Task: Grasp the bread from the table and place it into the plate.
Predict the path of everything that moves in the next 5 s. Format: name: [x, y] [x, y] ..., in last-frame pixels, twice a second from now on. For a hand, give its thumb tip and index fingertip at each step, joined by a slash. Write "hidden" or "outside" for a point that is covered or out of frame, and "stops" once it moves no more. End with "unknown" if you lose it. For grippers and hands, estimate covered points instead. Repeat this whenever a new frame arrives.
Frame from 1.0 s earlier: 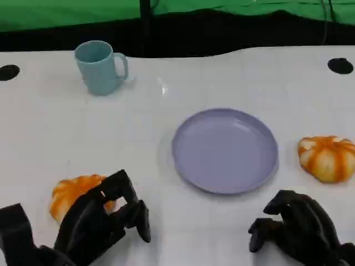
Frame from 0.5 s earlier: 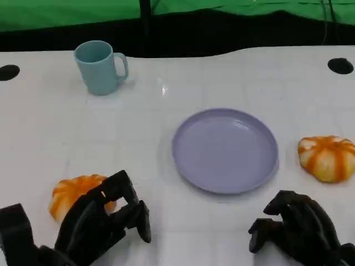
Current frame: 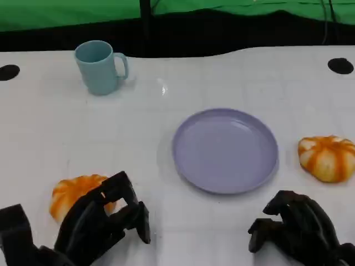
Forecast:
orange striped bread roll: [83, 201] [83, 201] [83, 201] [83, 201] [84, 202] [84, 200] [86, 197] [92, 190] [105, 176] [123, 156] [140, 136]
left robot hand: [148, 243]/[136, 206] [145, 229]/[142, 197] [139, 222]/[153, 183] [117, 225]/[137, 174] [91, 231]/[114, 167] [84, 229]/[105, 177] [84, 223]/[105, 178] [90, 214]/[107, 174] [106, 200]/[115, 161] [125, 182]/[132, 142] [143, 164]/[148, 123]

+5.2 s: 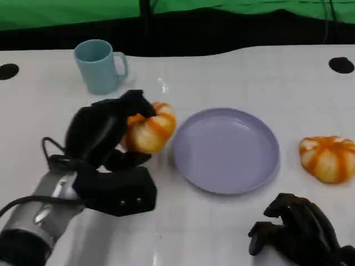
orange striped bread roll: [148, 128] [187, 130] [221, 131] [222, 142] [222, 152] [222, 154] stops
left robot hand: [151, 156]/[155, 115] [188, 157]/[195, 118] [219, 157]/[229, 119] [216, 156]/[230, 115] [214, 156]/[232, 111] [203, 163]/[216, 127] [189, 171]/[197, 148] [176, 180]/[177, 169] [165, 222]/[156, 191] [156, 244]/[142, 205] [153, 245]/[139, 206]

